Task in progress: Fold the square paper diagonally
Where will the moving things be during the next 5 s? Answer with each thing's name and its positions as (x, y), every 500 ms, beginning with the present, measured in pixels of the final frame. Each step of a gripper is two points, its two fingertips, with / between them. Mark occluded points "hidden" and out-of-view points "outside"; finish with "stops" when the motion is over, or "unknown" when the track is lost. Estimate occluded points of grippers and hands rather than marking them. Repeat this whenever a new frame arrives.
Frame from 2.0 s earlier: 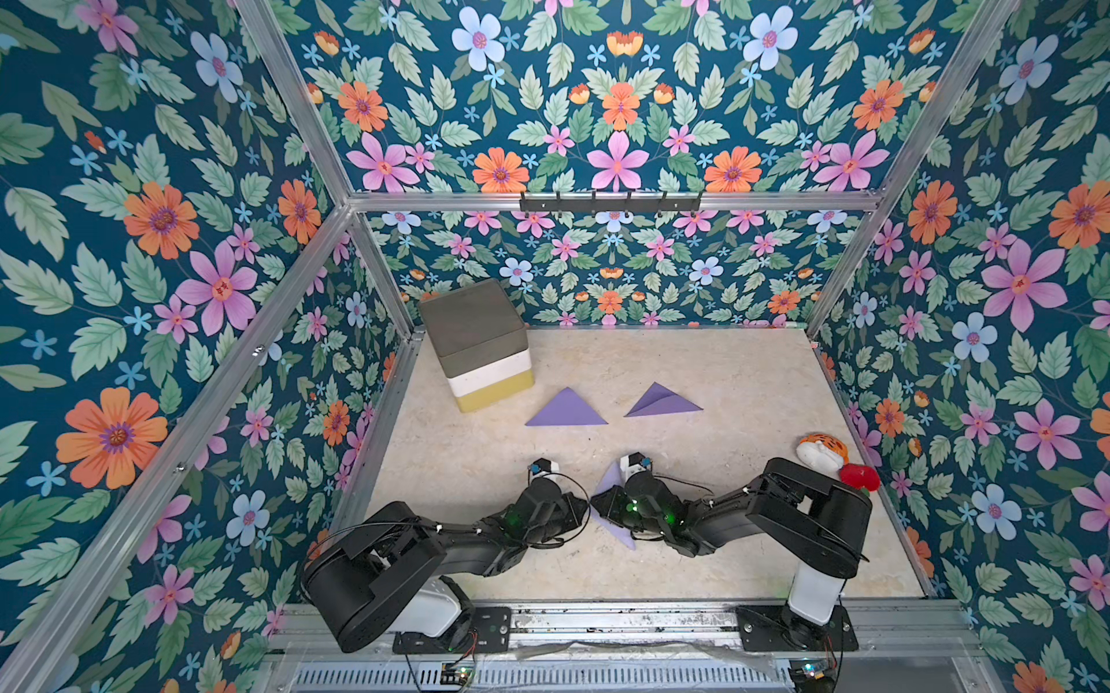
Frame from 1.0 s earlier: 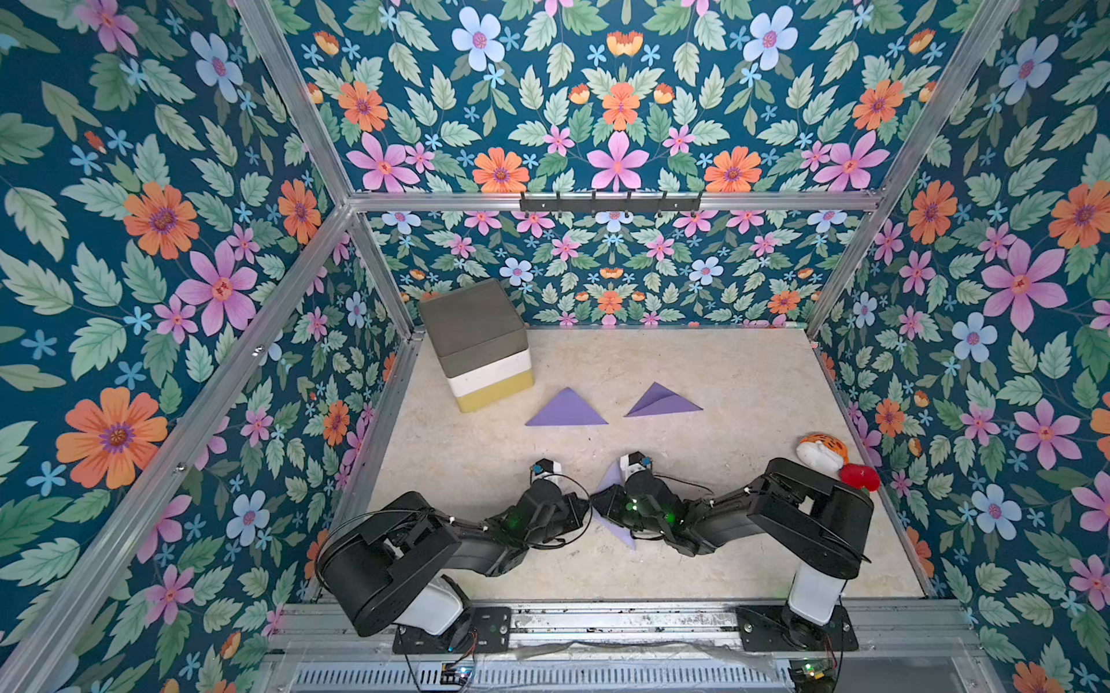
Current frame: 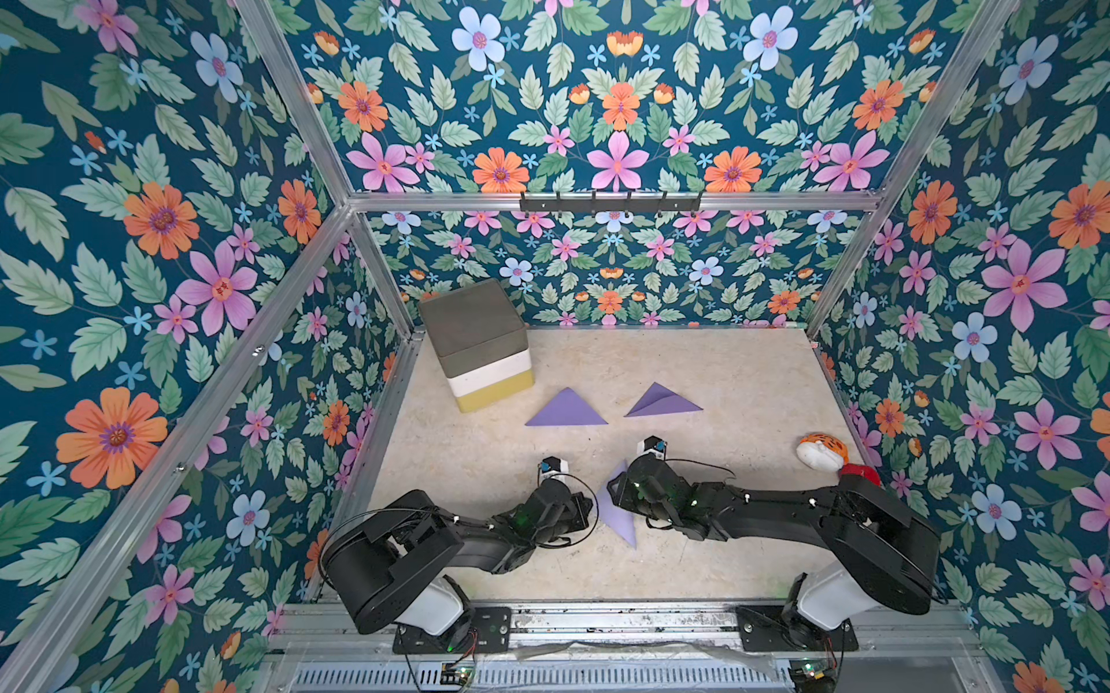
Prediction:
right gripper: (607, 483)/(609, 489) (613, 491)/(614, 497) (617, 497)/(618, 503) (621, 501)/(621, 508) (621, 501)/(621, 508) (619, 497)/(619, 504) (619, 497)/(619, 504) (617, 495)/(617, 502) (623, 495)/(623, 502) (624, 496)/(624, 503) (619, 504)/(619, 511)

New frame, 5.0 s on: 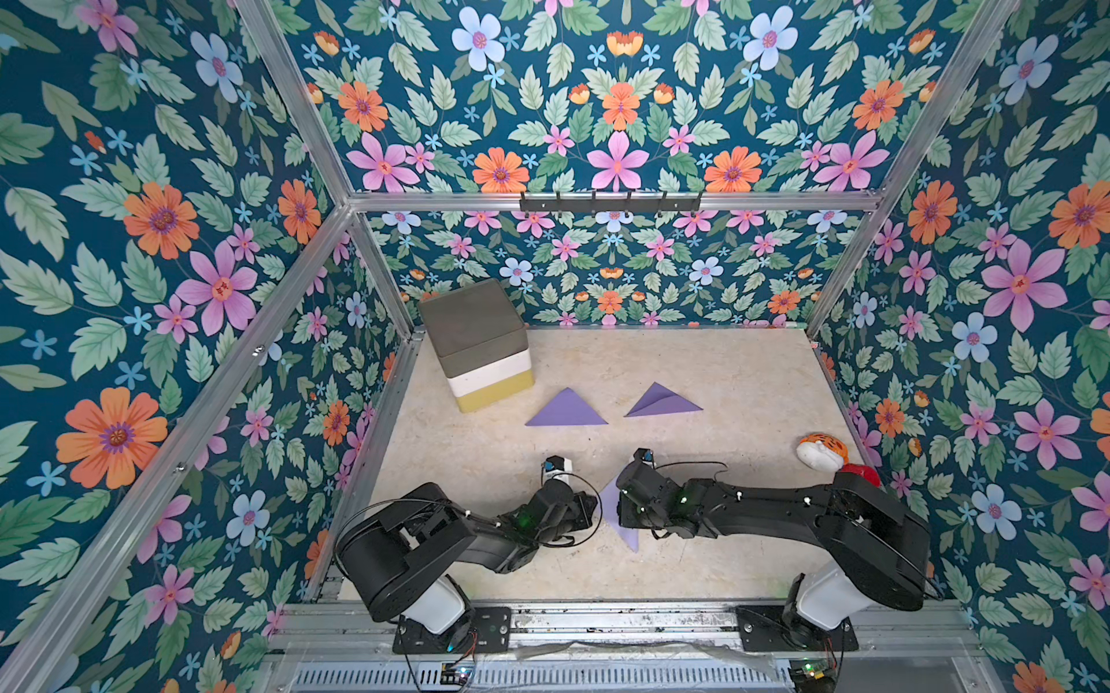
right gripper: (619, 504)/(619, 511) (623, 508)/(623, 515) (624, 508)/(624, 515) (632, 510)/(632, 517) (637, 512)/(637, 519) (636, 515)/(636, 521) (644, 523)/(644, 530) (645, 525)/(645, 532) (637, 524)/(637, 531) (637, 529)/(637, 536) (646, 532)/(646, 539)

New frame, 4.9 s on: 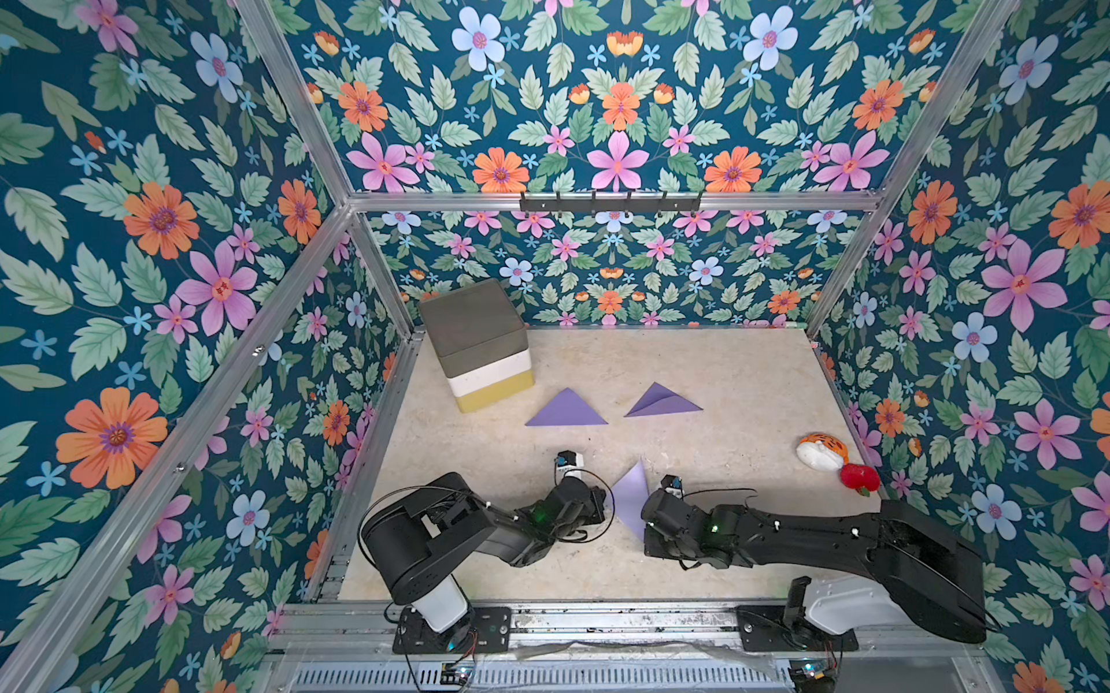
right gripper: (645, 534)/(645, 541) (650, 527)/(650, 534) (636, 523)/(636, 530) (638, 530)/(638, 537) (633, 529)/(633, 536) (631, 528)/(631, 535) (631, 528)/(631, 535) (631, 528)/(631, 535) (631, 528)/(631, 535) (639, 505)/(640, 511) (640, 491)/(642, 496)

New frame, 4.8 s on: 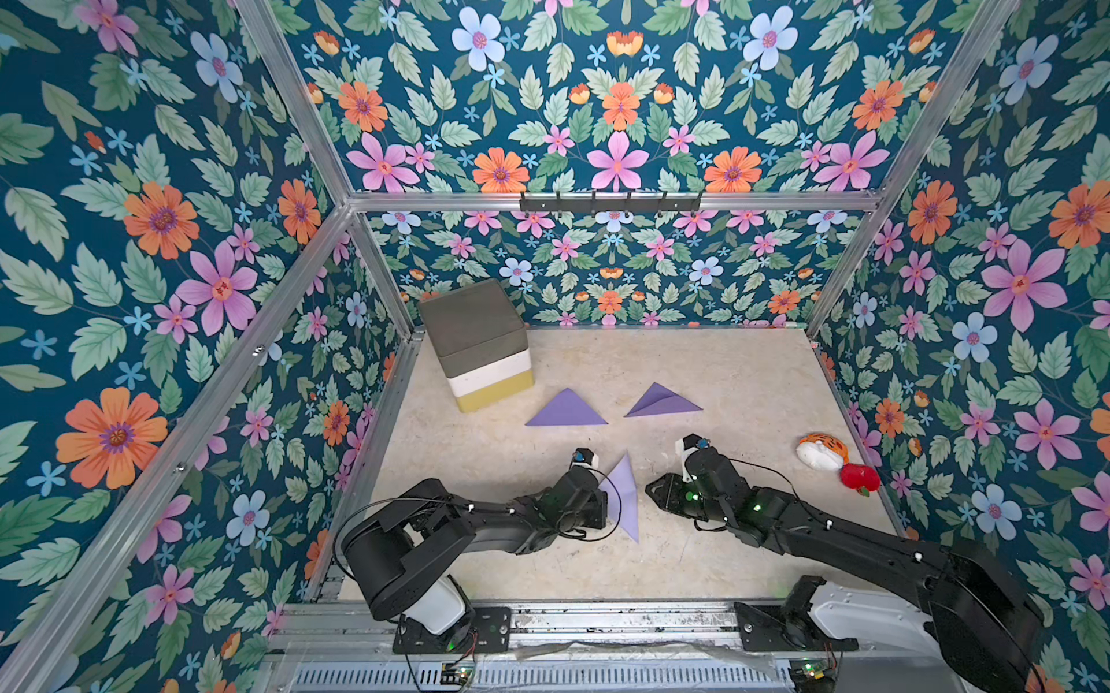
right gripper: (645, 485)/(647, 490) (630, 502)/(632, 507) (629, 509)/(629, 514) (642, 515)/(642, 520) (630, 515)/(631, 520) (630, 523)/(632, 528) (632, 519)/(634, 524) (631, 520)/(633, 525) (633, 531)/(635, 537) (642, 522)/(644, 527) (641, 486)/(643, 491)

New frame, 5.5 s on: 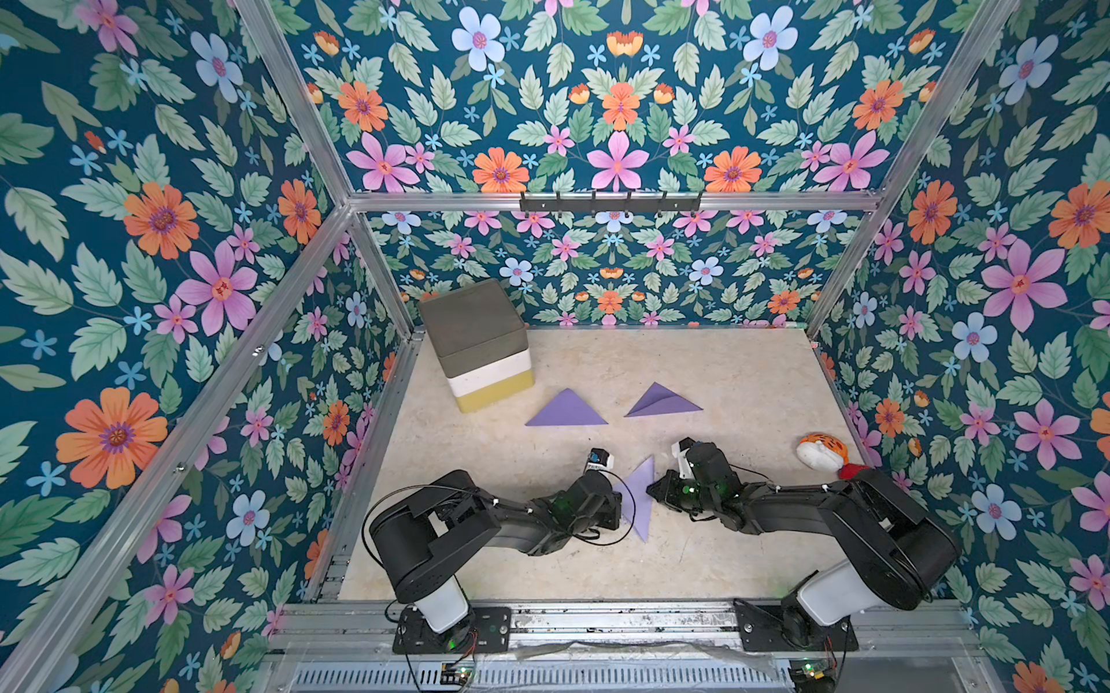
right gripper: (645, 487)/(647, 492) (661, 473)/(663, 478) (648, 476)/(650, 481) (654, 470)/(656, 475) (650, 463)/(652, 468) (660, 456)/(661, 461) (660, 466)/(662, 471) (652, 488)/(654, 494) (646, 497)/(648, 503) (638, 489)/(640, 494) (631, 483)/(633, 489)

